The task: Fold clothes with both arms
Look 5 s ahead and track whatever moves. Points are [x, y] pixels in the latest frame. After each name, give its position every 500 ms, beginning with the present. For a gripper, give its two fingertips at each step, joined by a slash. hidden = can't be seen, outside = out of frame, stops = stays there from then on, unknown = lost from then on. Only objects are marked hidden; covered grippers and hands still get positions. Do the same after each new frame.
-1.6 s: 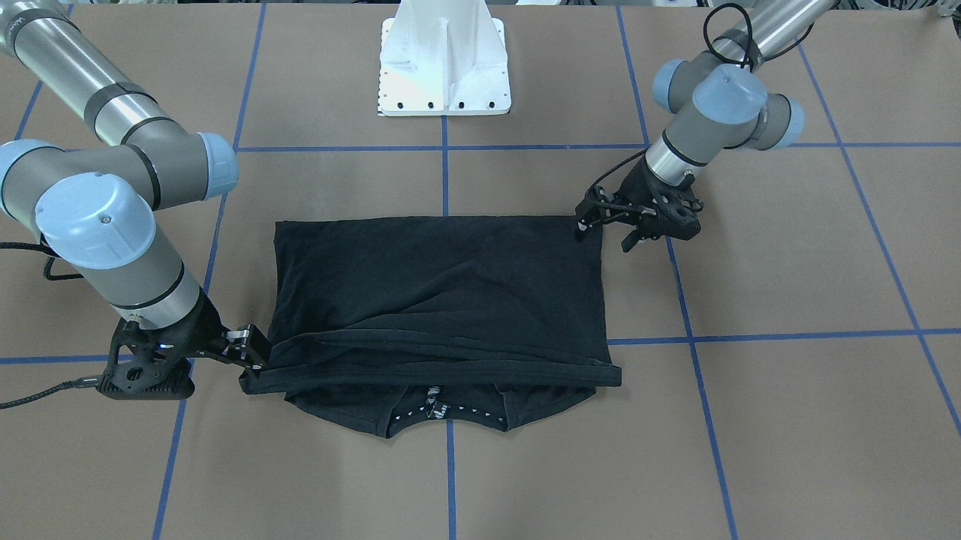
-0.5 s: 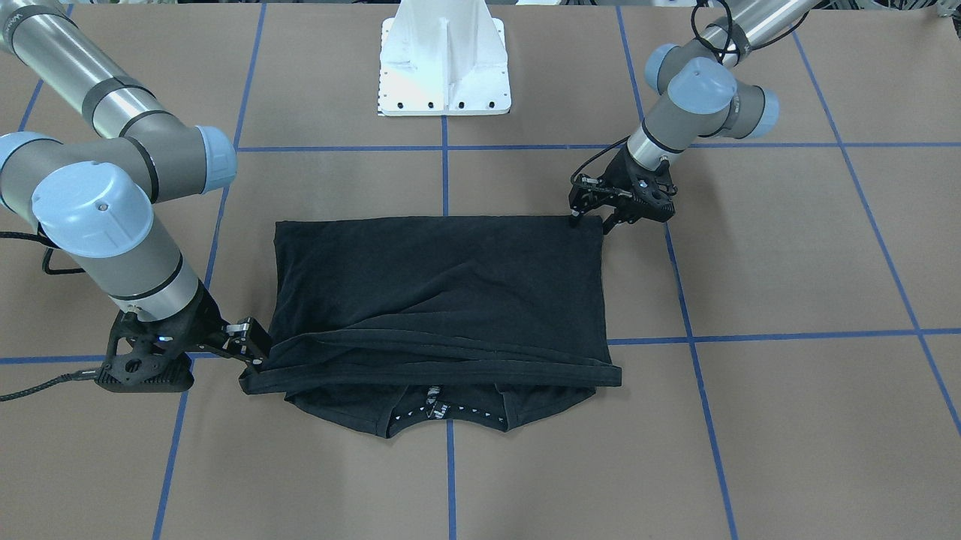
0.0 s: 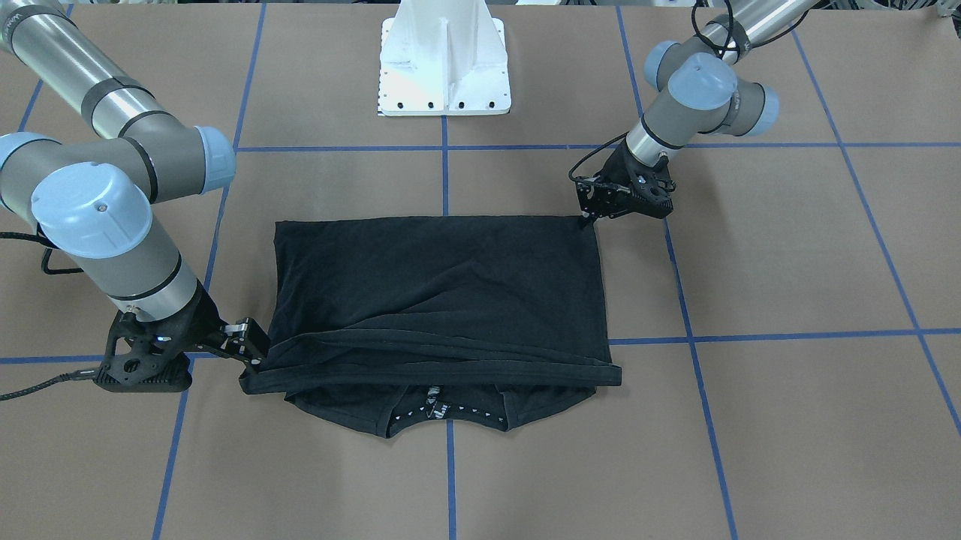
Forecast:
black T-shirt: [440, 318] [482, 321] [524, 324] [553, 336] [572, 357] [584, 370] stops
robot's left gripper: [583, 227]/[580, 226] [597, 229]/[595, 229] [677, 283]/[675, 283] [750, 393]/[748, 393] [763, 456]/[760, 456] [838, 475]/[776, 455] [858, 440]/[795, 415] [864, 425]/[803, 399] stops
robot's right gripper: [256, 369]/[191, 369] [257, 368]/[192, 368] [259, 366]/[195, 367] [263, 365]/[199, 365] [269, 363]/[205, 364] [318, 345]/[256, 351] [430, 287]/[373, 304] [489, 241]/[443, 265] [492, 232]/[461, 253] [483, 244]/[463, 258] [478, 249]/[467, 257]

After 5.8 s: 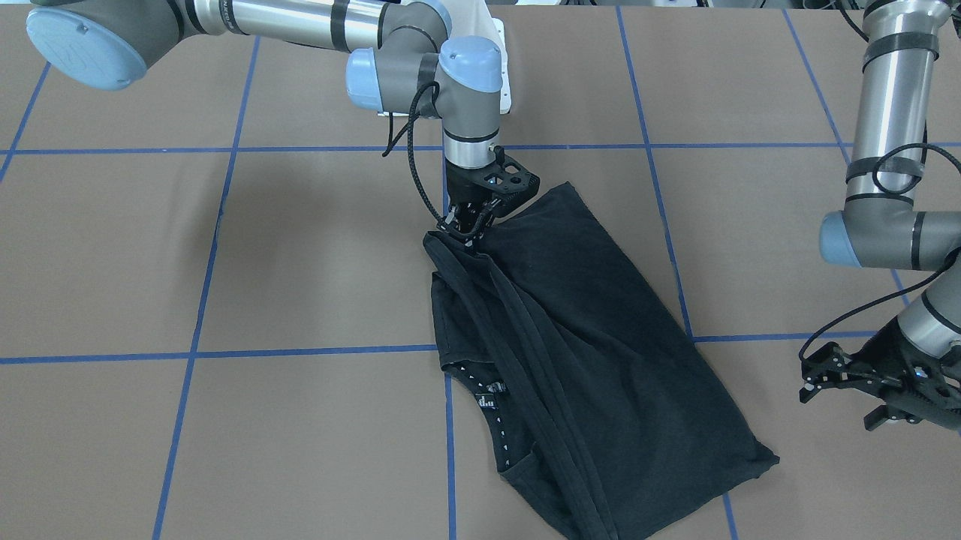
black T-shirt: [584, 370] [570, 363] [555, 355] [541, 347] stops
robot's right gripper: [472, 253]/[472, 253] [441, 259]/[441, 259] [394, 245]/[393, 245] [405, 236]/[376, 250] [453, 267]/[406, 289] [476, 293]/[431, 316] [476, 302]/[433, 326] [470, 315]/[428, 340] [443, 344]/[400, 372] [420, 359]/[373, 390] [492, 331]/[444, 357]

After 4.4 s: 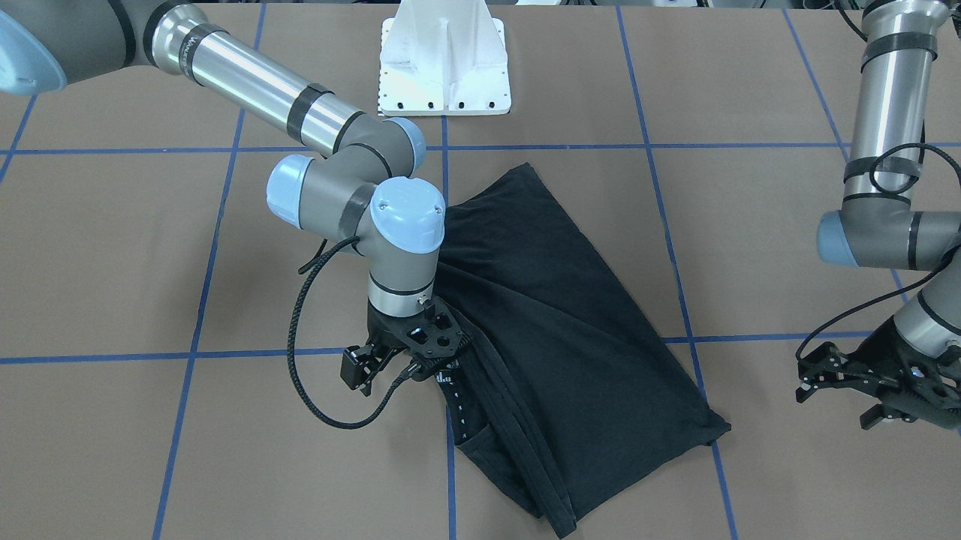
robot's left gripper: [858, 423]/[798, 398] [858, 423]/[798, 398] [858, 423]/[798, 398] [857, 423]/[797, 398] [857, 423]/[797, 398] [857, 423]/[797, 398] [857, 423]/[797, 398] [853, 420]/[794, 398] [802, 365]/[751, 355] [693, 279]/[653, 274] [600, 208]/[574, 214]
robot's right gripper: [416, 360]/[369, 390] [477, 335]/[428, 363] [508, 326]/[466, 352] [494, 333]/[458, 359] [481, 345]/[453, 367] [459, 367]/[430, 388] [441, 380]/[409, 403] [471, 333]/[417, 354] [448, 289]/[396, 295] [432, 280]/[385, 281] [436, 275]/[389, 271]

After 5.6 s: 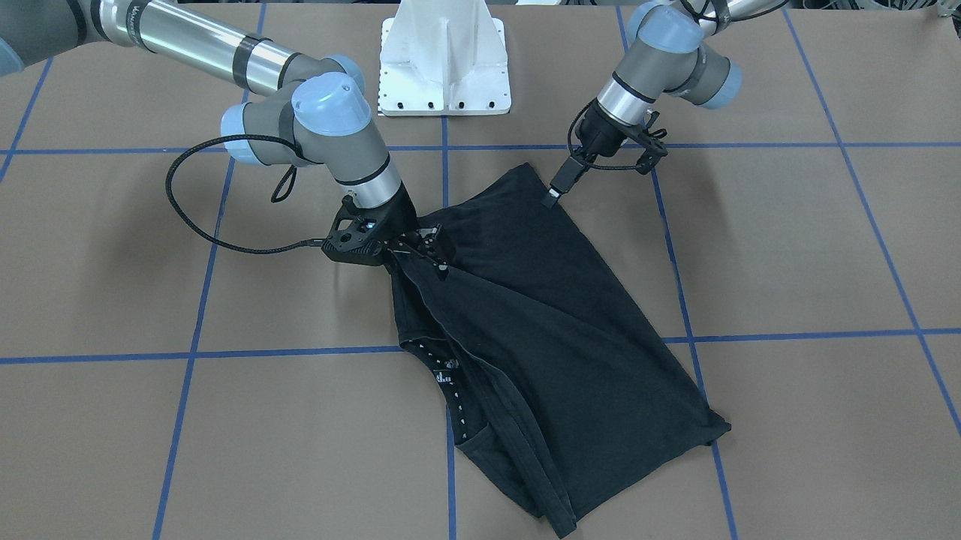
black T-shirt: [541, 347] [541, 347] [541, 347] [541, 347] [538, 327] [535, 309] [535, 303] stops
robot's left gripper: [561, 192]/[545, 207] [545, 178]/[527, 193] [525, 172]/[511, 184] [521, 181]/[515, 186] [512, 174]/[511, 174] [520, 139]/[520, 140] stops
robot's right gripper: [444, 277]/[397, 272] [444, 277]/[398, 271] [445, 276]/[398, 271] [447, 274]/[400, 269] [444, 269]/[396, 266] [429, 237]/[382, 239] [444, 217]/[397, 219] [441, 213]/[396, 213] [436, 213]/[400, 213] [432, 214]/[402, 214] [419, 214]/[416, 214]

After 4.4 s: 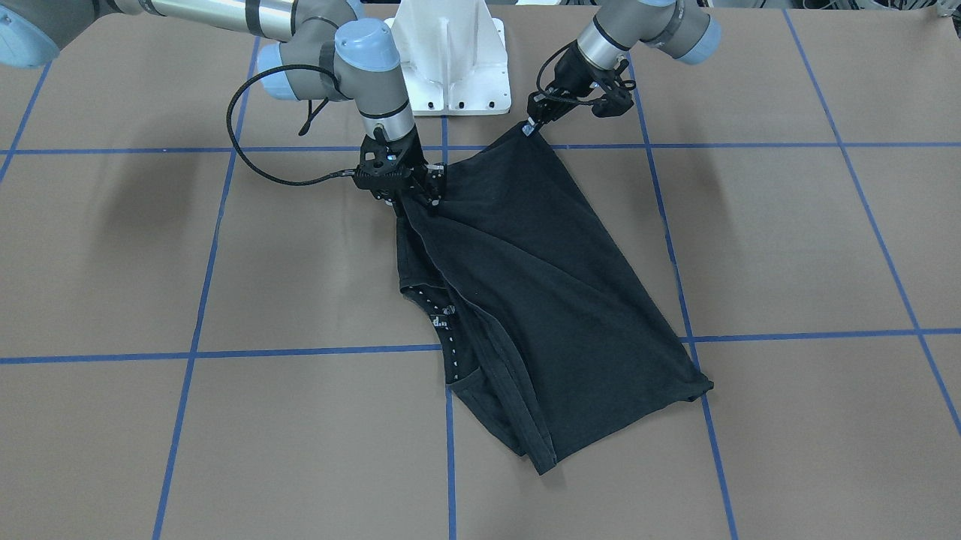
black T-shirt: [535, 300] [535, 300] [532, 297] [505, 265] [478, 233] [473, 232] [474, 249] [475, 271] [476, 292] [477, 303] [477, 311]
robot's left gripper: [526, 136]/[525, 136] [526, 136]/[525, 136] [525, 136]/[525, 136] [520, 128]/[519, 128] [507, 96]/[506, 96] [523, 107]/[522, 107] [532, 147]/[532, 147] [536, 222]/[535, 222] [554, 269]/[553, 269] [564, 292]/[564, 292] [580, 312]/[580, 312]
robot's right gripper: [433, 214]/[402, 214] [421, 215]/[414, 215] [418, 206]/[415, 206] [401, 155]/[398, 155] [401, 106]/[398, 106] [394, 114]/[391, 114] [409, 165]/[406, 166] [413, 223]/[409, 223] [429, 285]/[426, 285] [420, 331]/[416, 331] [411, 344]/[408, 343]

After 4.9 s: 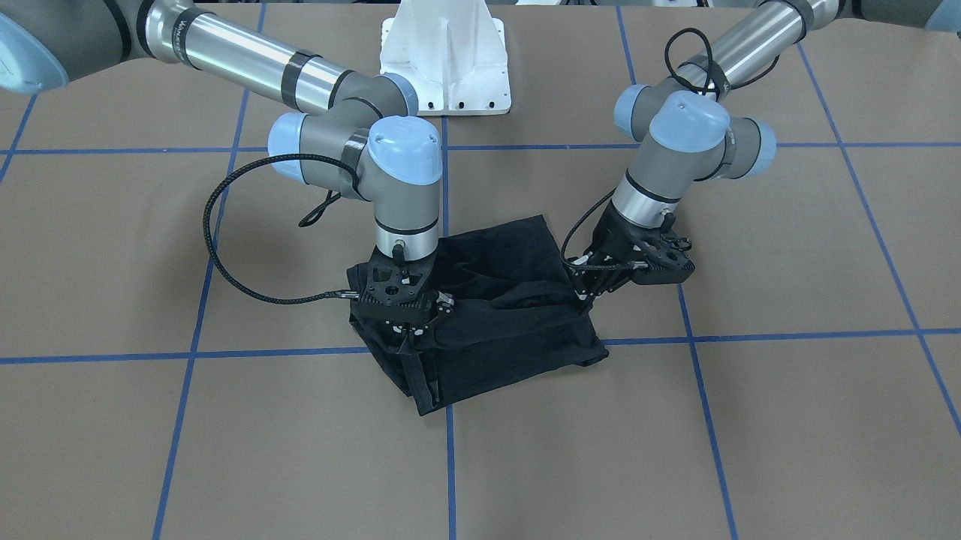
robot's left gripper: [579, 310]/[579, 310] [580, 327]/[579, 327] [592, 342]/[571, 345] [626, 346]/[575, 347] [634, 345]/[582, 343] [636, 345]/[584, 343] [635, 344]/[584, 342] [637, 338]/[586, 334] [640, 333]/[588, 329] [669, 327]/[613, 324] [813, 298]/[743, 288]
robot's right gripper: [412, 343]/[408, 342] [411, 351]/[407, 350] [412, 359]/[397, 357] [463, 339]/[403, 332] [489, 276]/[437, 273] [452, 294]/[448, 294] [435, 336]/[435, 336] [411, 394]/[411, 394] [403, 435]/[403, 435] [384, 423]/[332, 420] [269, 368]/[191, 374]

